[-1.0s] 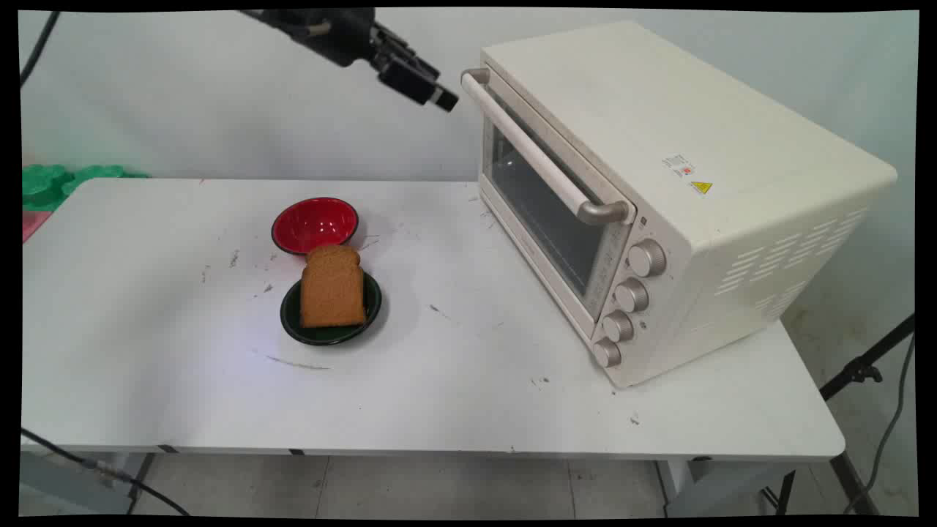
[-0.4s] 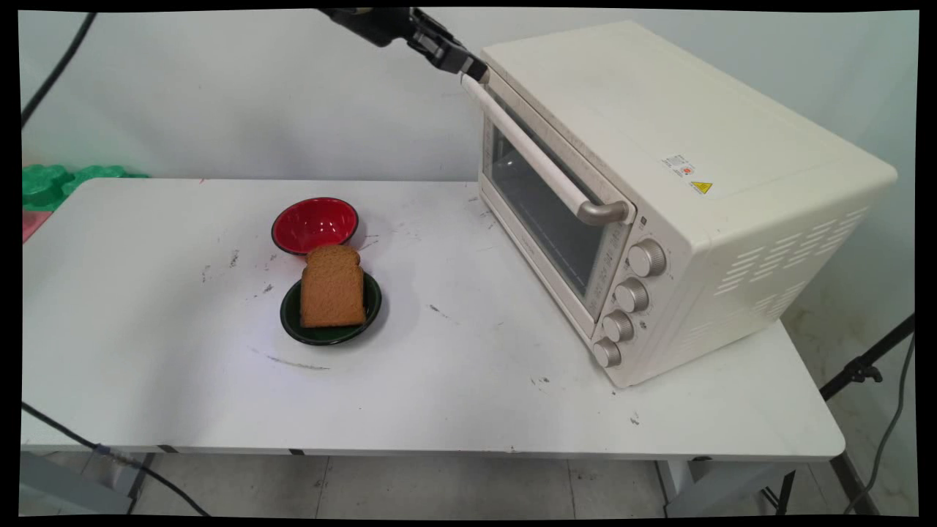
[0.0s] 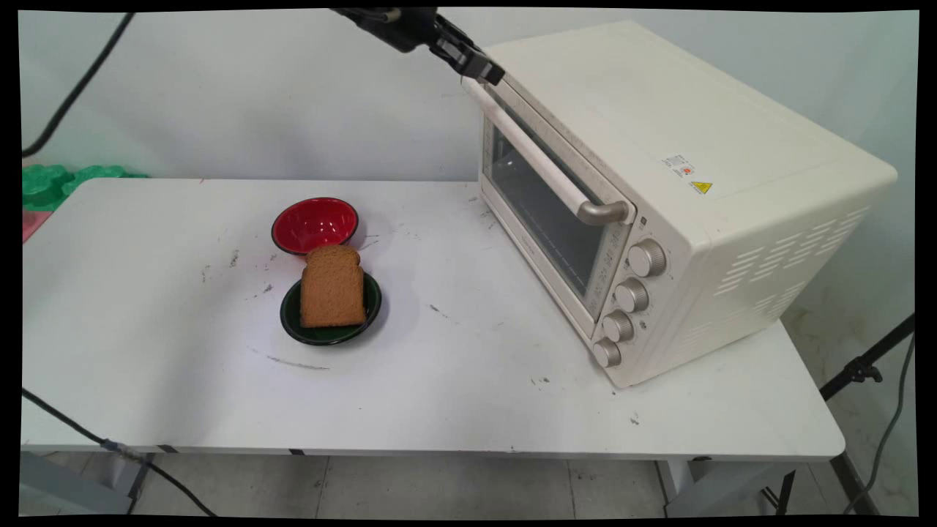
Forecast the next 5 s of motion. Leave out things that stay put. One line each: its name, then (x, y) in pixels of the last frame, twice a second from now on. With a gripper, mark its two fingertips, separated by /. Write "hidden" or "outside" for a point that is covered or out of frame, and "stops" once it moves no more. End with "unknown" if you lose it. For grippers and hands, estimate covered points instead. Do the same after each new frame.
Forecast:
toaster oven glass door with handle: (545, 196) (545, 196) (545, 196) (545, 196) (543, 197) (537, 199) (525, 206) (511, 215) (498, 223) (488, 231) (479, 240)
black robot gripper: (495, 81)/(502, 73) (508, 99)/(515, 92) (518, 114)/(524, 106) (525, 125)/(530, 117) (525, 134)/(532, 125) (515, 143)/(523, 135) (491, 161)/(500, 152) (465, 180)/(474, 172) (440, 196)/(450, 188) (420, 212)/(430, 203) (403, 230)/(413, 219)

